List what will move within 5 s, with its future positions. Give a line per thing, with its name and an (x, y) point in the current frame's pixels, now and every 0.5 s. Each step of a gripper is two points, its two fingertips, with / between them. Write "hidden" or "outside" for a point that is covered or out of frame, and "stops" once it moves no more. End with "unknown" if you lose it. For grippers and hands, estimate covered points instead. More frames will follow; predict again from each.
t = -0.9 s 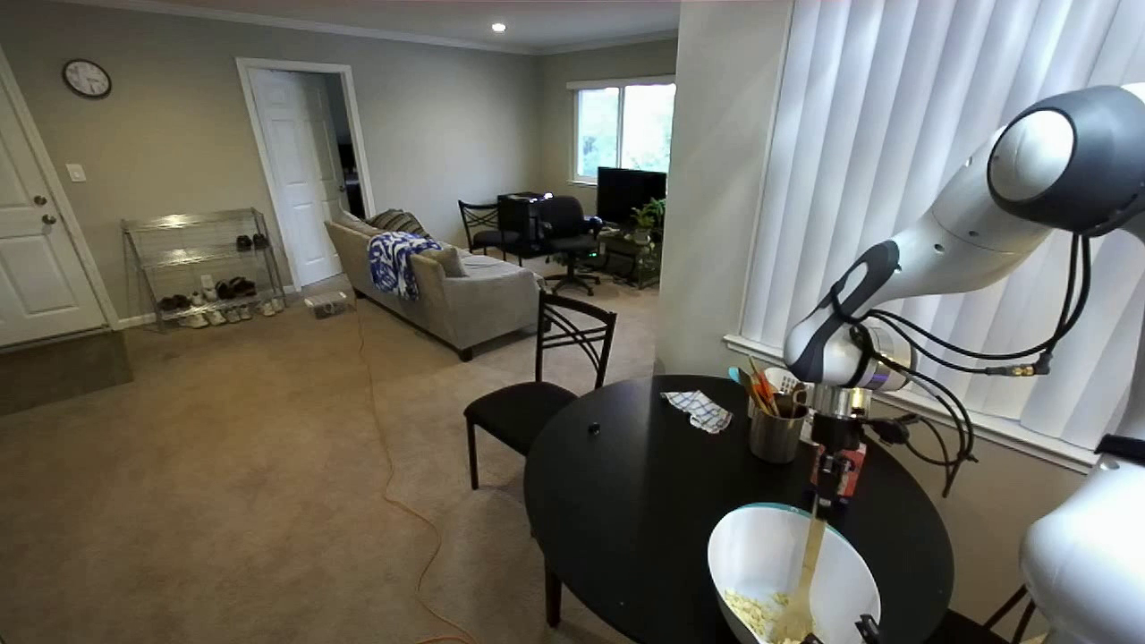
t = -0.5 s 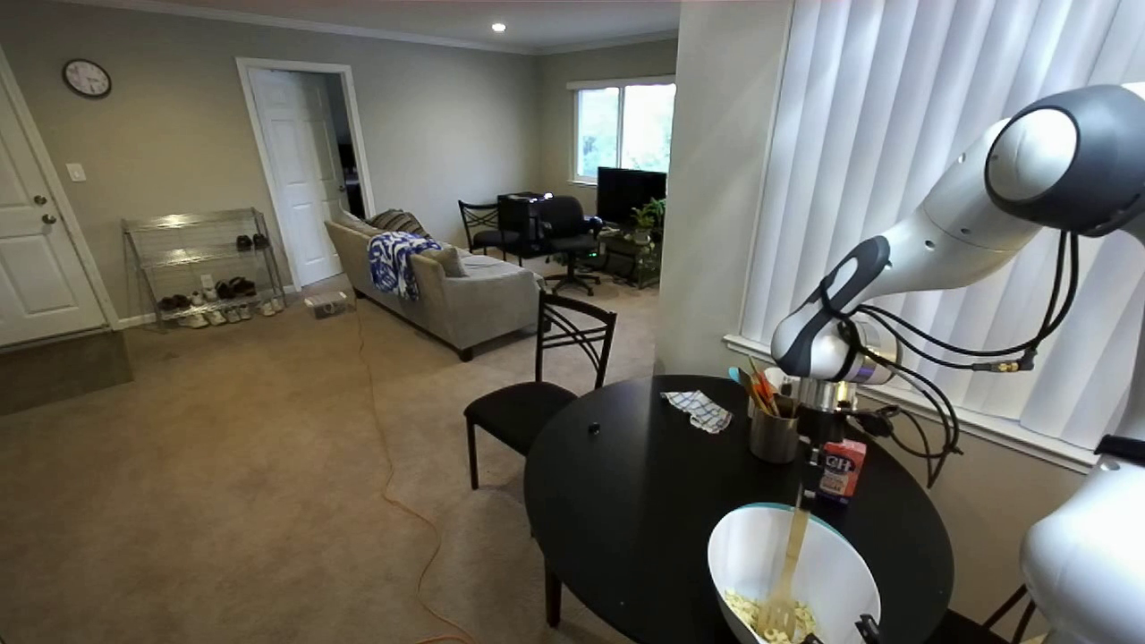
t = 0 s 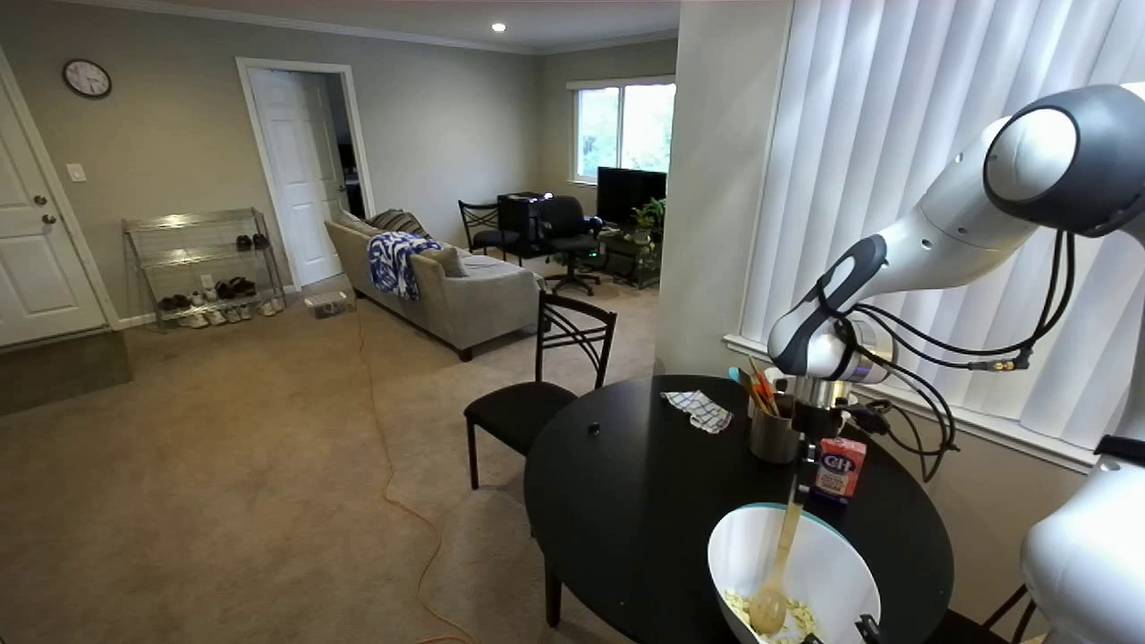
wooden slotted spoon: (782, 556) (772, 531) (782, 532) (795, 534) (807, 537) (822, 549) (836, 574) (821, 577) (789, 562) (778, 542) (775, 521)
gripper: (801, 501)/(801, 504) (789, 490)/(789, 492) (798, 485)/(797, 487) (812, 491)/(812, 493) (831, 496)/(831, 499) (844, 501)/(844, 503) (858, 515)/(858, 517) (842, 518)/(842, 520) (811, 504)/(812, 507) (800, 492)/(801, 495) (796, 483)/(796, 485)

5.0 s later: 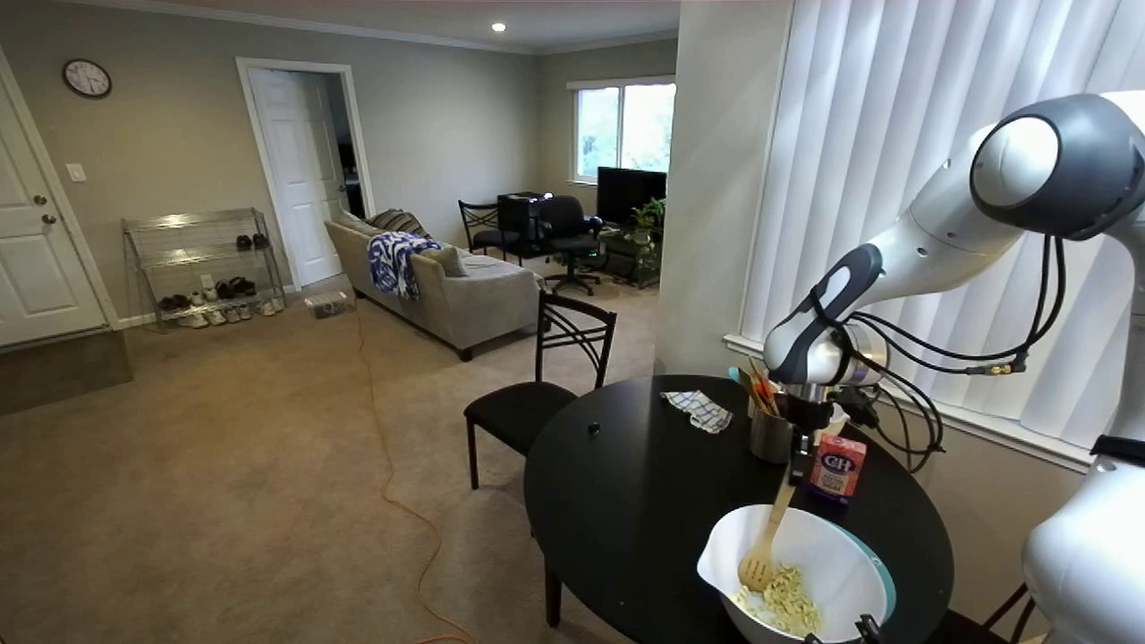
wooden slotted spoon: (775, 521) (787, 518) (800, 518) (814, 542) (811, 547) (793, 537) (775, 526) (781, 521) (802, 534) (812, 557) (812, 565)
gripper: (796, 483)/(796, 485) (810, 481)/(810, 484) (820, 482)/(820, 485) (839, 498)/(839, 501) (828, 507)/(829, 509) (799, 502)/(800, 505) (787, 489)/(788, 492) (798, 482)/(798, 485) (821, 487)/(820, 490) (836, 514)/(835, 516) unknown

